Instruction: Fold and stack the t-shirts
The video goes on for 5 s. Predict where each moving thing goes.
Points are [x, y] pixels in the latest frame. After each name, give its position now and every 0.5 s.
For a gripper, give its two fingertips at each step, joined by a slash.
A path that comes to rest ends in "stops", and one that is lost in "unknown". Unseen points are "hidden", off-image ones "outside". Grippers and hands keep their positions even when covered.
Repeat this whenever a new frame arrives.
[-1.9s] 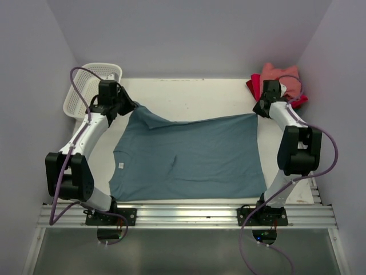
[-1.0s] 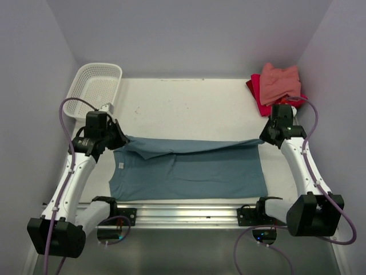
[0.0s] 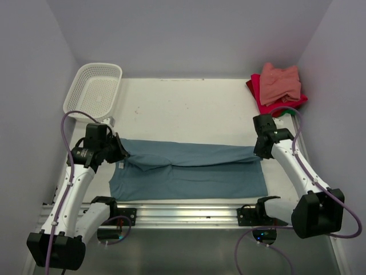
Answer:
robot's left gripper: [129, 155]/[129, 155] [130, 153]/[130, 153] [132, 146]/[132, 146] [136, 143]/[136, 143] [139, 141]/[139, 141] [138, 138]/[138, 138] [137, 138]/[137, 138] stops
robot's right gripper: [263, 156]/[263, 156] [219, 148]/[235, 149] [173, 159]/[177, 157] [159, 158]/[160, 157] [146, 164]/[149, 161] [143, 165]/[147, 162] [145, 163]/[148, 161] [144, 162]/[147, 160] [146, 161]/[146, 161] [153, 163]/[153, 163] [156, 160]/[156, 160]

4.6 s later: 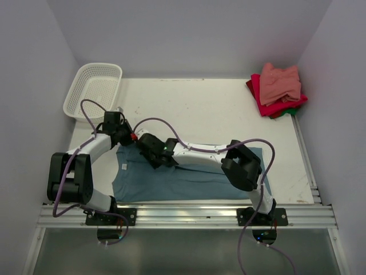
blue-grey t-shirt: [190, 172] [190, 172] [190, 172] [190, 172] [190, 172] [190, 172] [190, 172] [192, 167] [194, 157] [193, 147] [192, 144]
robot's left gripper: [139, 139]/[139, 139] [135, 142]/[135, 142] [132, 157]/[132, 157] [134, 172]/[134, 172] [127, 178]/[139, 171] [126, 161]/[137, 155] [143, 154]/[143, 154] [146, 162]/[146, 162] [158, 140]/[158, 140] [172, 104]/[172, 104] [179, 98]/[179, 98]
robot's right gripper: [155, 161]/[155, 161] [158, 163]/[158, 163] [164, 168]/[164, 168] [169, 174]/[169, 174] [170, 180]/[177, 173] [181, 164]/[183, 163] [202, 145]/[202, 145] [206, 155]/[206, 155] stops

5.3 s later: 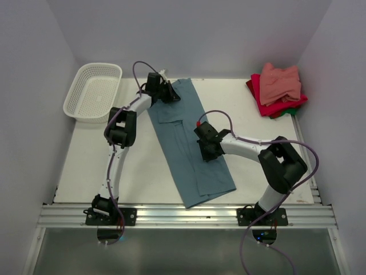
blue-grey t-shirt: [192, 144] [188, 150] [183, 156] [182, 158] [182, 158] [183, 149] [187, 148] stops
robot's left gripper: [180, 99]/[180, 99] [182, 98]/[182, 98] [182, 92]/[182, 92] [158, 95]/[158, 95] [154, 113]/[154, 113] [164, 100]/[164, 100] [158, 101]/[164, 100] [164, 121]/[169, 118] [167, 120]/[172, 117] [168, 117]/[172, 114] [170, 116]/[171, 115]
robot's right gripper: [206, 160]/[206, 160] [194, 179]/[194, 179] [192, 170]/[195, 169] [197, 118]/[197, 118] [199, 115]/[199, 115] [204, 108]/[204, 108] [212, 110]/[212, 110] stops

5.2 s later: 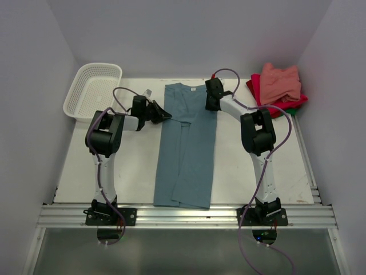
robot's left gripper: [171, 116]/[171, 116] [170, 110]/[170, 110] [168, 113]/[172, 110] [161, 109]/[170, 105] [152, 143]/[163, 142] [156, 163]/[167, 163] [165, 159]/[175, 160] [172, 156]/[180, 156] stops
robot's right gripper: [211, 109]/[211, 109] [211, 109]/[211, 109] [211, 109]/[211, 109] [208, 113]/[215, 113] [203, 143]/[221, 142] [185, 186]/[195, 183] [191, 196]/[203, 193] [195, 203]/[202, 202] [197, 207]/[197, 207] [201, 209]/[201, 209] [208, 210]/[208, 210]

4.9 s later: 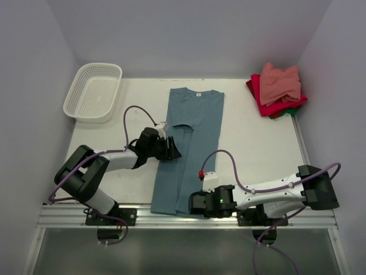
blue-grey t-shirt: [188, 154] [189, 154] [189, 154] [189, 154] [189, 154] [189, 154] [189, 154] [190, 154] [190, 150] [193, 141] [194, 136]
robot's left gripper: [172, 155]/[181, 155] [172, 155]/[181, 156] [167, 147]/[176, 148] [155, 181]/[164, 182] [149, 203]/[159, 204] [150, 215]/[159, 216] [152, 211]/[161, 212] [158, 210]/[159, 210] [159, 198]/[159, 198] [165, 181]/[165, 181] [171, 164]/[171, 164]
robot's right gripper: [207, 210]/[207, 210] [213, 213]/[218, 212] [200, 211]/[220, 207] [204, 212]/[219, 210] [202, 212]/[216, 211] [204, 213]/[214, 213] [204, 213]/[212, 213] [208, 213]/[208, 213] [210, 206]/[210, 206] [218, 188]/[218, 188] [217, 159]/[217, 159]

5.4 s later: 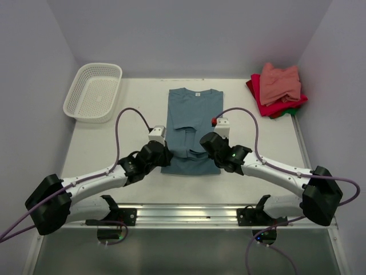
blue-grey t-shirt: [194, 133] [195, 130] [196, 126] [196, 125] [196, 125] [196, 125] [196, 126] [194, 128] [193, 133] [191, 138] [190, 141]
robot's left gripper: [171, 154]/[172, 154] [173, 150]/[173, 150] [168, 112]/[183, 110] [160, 113]/[176, 110] [160, 147]/[175, 148] [166, 156]/[177, 156] [172, 155]/[175, 155] [170, 158]/[170, 158] [171, 162]/[171, 162] [162, 158]/[162, 158] [163, 130]/[163, 130]
robot's right gripper: [215, 147]/[215, 147] [216, 140]/[216, 140] [212, 106]/[230, 110] [216, 108]/[236, 111] [215, 147]/[232, 150] [214, 156]/[223, 158] [218, 158]/[220, 158] [220, 157]/[220, 157] [219, 161]/[219, 161] [221, 154]/[221, 154] [217, 124]/[218, 124]

